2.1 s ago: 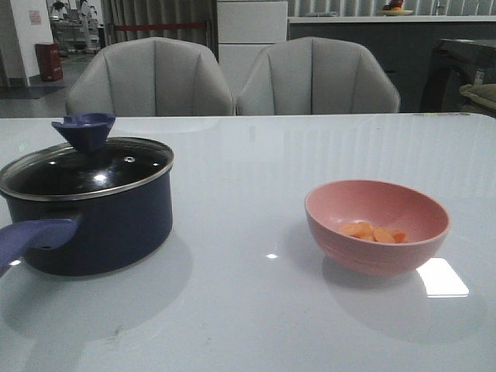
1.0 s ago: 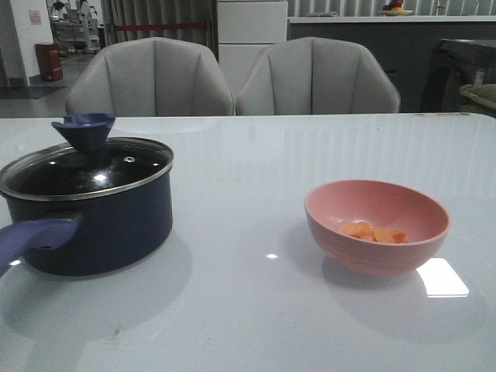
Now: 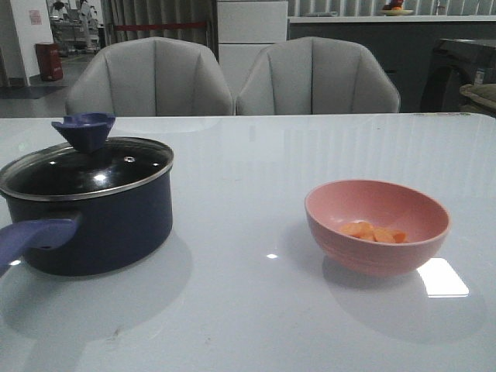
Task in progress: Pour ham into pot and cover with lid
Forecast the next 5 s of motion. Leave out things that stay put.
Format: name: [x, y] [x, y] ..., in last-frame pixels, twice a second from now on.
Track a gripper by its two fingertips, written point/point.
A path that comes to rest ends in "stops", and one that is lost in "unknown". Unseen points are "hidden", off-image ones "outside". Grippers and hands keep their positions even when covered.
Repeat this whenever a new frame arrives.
glass lid with blue knob: [85, 164] [85, 164] [85, 164] [85, 164] [85, 164] [85, 164] [85, 164] [87, 163] [87, 163] [83, 151] [54, 118]
robot's left gripper: outside outside outside [21, 41]/[86, 35] [68, 104]/[128, 104] [74, 143]/[133, 144] [81, 151]/[127, 152] [84, 148]/[124, 149] [84, 148]/[124, 149] [85, 133]/[124, 133] [20, 95]/[63, 94]

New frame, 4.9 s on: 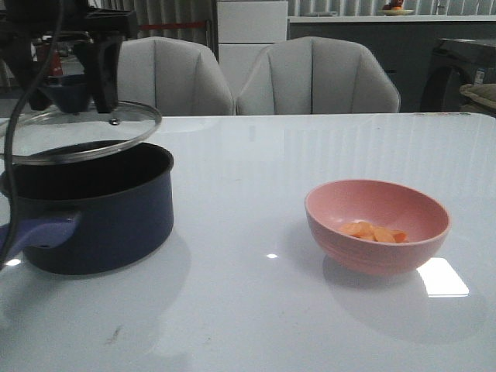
glass lid with blue knob: [74, 128] [2, 90] hidden hidden hidden hidden hidden hidden hidden hidden hidden
robot's left gripper: [56, 109]/[97, 108] outside outside outside outside outside outside outside outside outside outside

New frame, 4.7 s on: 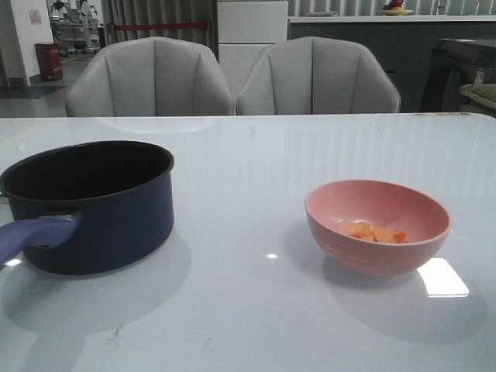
pink bowl: [377, 226] [378, 226] [378, 226] [379, 226] [365, 211] [292, 148] [160, 70] [113, 50] [88, 38] [69, 29] [84, 19]
orange ham slices: [374, 234] [374, 234] [374, 234] [374, 234] [361, 220] [288, 168] [163, 114] [121, 90] [106, 123] [98, 163] hidden
robot's right gripper: outside outside [473, 160]/outside [416, 219]/[455, 224] [416, 226]/[433, 229] [328, 133]/[343, 133] [196, 43]/[211, 38] [147, 28]/[162, 20] outside outside outside

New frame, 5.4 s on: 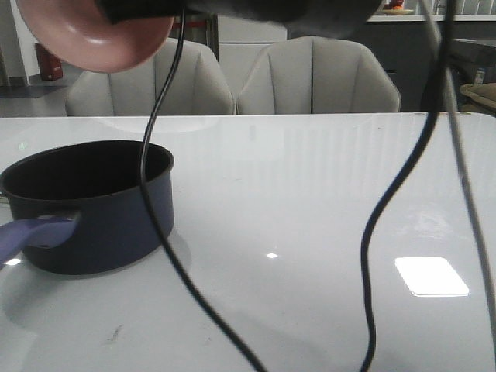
pink bowl: [95, 12] [209, 40] [331, 100] [389, 173] [395, 207] [397, 217] [398, 226] stops
robot's right gripper: outside [242, 26]/[256, 25] [391, 92]/[405, 93] [419, 185]/[433, 185] [418, 200]/[444, 199] [438, 91]/[467, 91] outside outside outside stops

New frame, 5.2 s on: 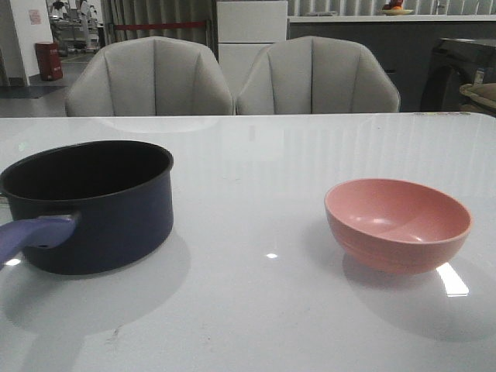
glass lid with blue knob: hidden hidden hidden hidden hidden hidden [1, 158] [11, 113] [48, 108] [81, 130] [86, 149]
robot's left gripper: outside outside outside outside/[1, 213] outside outside outside outside [54, 84]/[88, 84] [65, 118]/[98, 119] [80, 133]/[113, 133]

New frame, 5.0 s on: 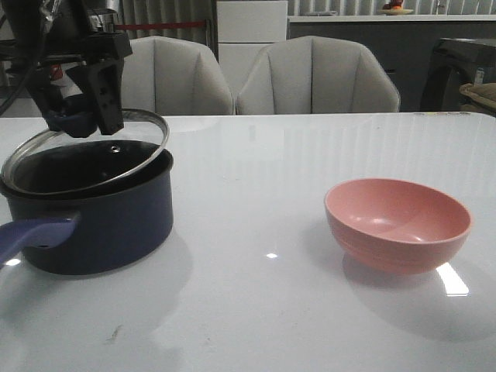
glass lid with blue knob: [85, 149] [88, 153] [76, 153] [71, 165] stops
dark blue pot: [87, 207] [86, 207] [82, 209] [72, 212] stops
robot's left gripper: [80, 132]/[112, 132] [84, 138]/[118, 138] [70, 140]/[104, 142] [64, 148]/[107, 150] [40, 70]/[92, 70] outside outside stops

